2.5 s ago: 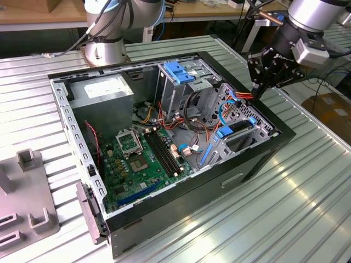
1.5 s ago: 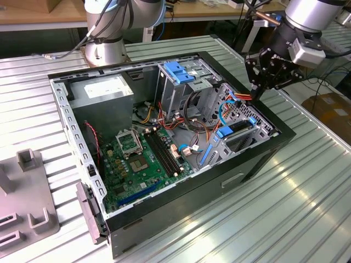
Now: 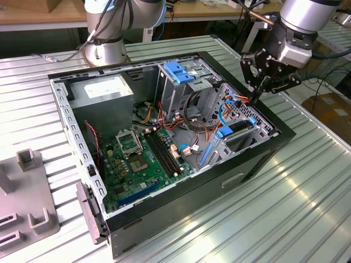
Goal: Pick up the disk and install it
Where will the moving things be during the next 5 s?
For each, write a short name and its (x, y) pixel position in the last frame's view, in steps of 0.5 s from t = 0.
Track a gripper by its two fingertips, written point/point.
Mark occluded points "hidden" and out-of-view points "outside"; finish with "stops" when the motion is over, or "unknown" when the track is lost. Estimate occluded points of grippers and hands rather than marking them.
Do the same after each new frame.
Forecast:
multicolored power cable with black connector: (243, 99) (243, 100) (243, 100) (243, 100) (243, 100) (243, 100) (242, 100) (242, 102) (241, 104) (240, 106) (239, 107)
gripper: (253, 98)/(255, 99) (253, 99)/(255, 100) (253, 99)/(255, 100) (253, 99)/(255, 101) (253, 100)/(255, 101) (253, 100)/(255, 102) (252, 101)/(254, 102) (252, 101)/(254, 103) (252, 102)/(254, 104) (248, 104)/(250, 106) (248, 106)/(250, 107)

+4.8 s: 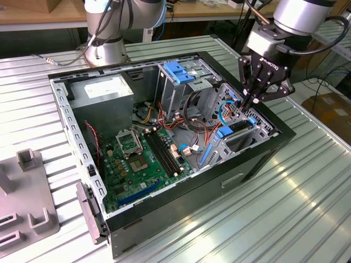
gripper: (247, 105)/(249, 106) (248, 107)/(250, 108) (247, 105)/(249, 107) (247, 105)/(248, 107) (249, 108)/(251, 110) (250, 109)/(252, 111) (249, 110)/(250, 112) (247, 114)/(249, 116) stops

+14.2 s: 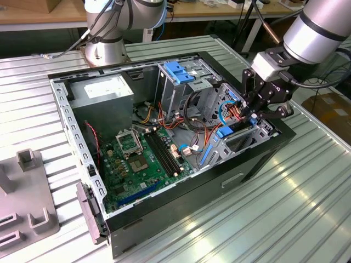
gripper: (244, 115)/(248, 119) (246, 117)/(246, 117) (246, 117)/(247, 117) (247, 117)/(247, 117) (247, 117)/(247, 117) (250, 112)/(250, 112) (252, 106)/(252, 106) (248, 103)/(248, 103) (243, 98)/(243, 99) (242, 98)/(242, 98) (239, 95)/(243, 99)

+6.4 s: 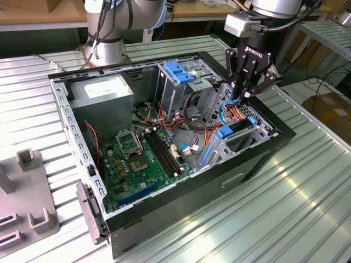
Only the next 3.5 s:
gripper: (236, 98)/(242, 103) (237, 100)/(241, 103) (238, 101)/(240, 102) (238, 102)/(240, 104) (240, 106)/(242, 108) (241, 109)/(243, 111) (242, 113)/(244, 115) (242, 115)/(244, 117)

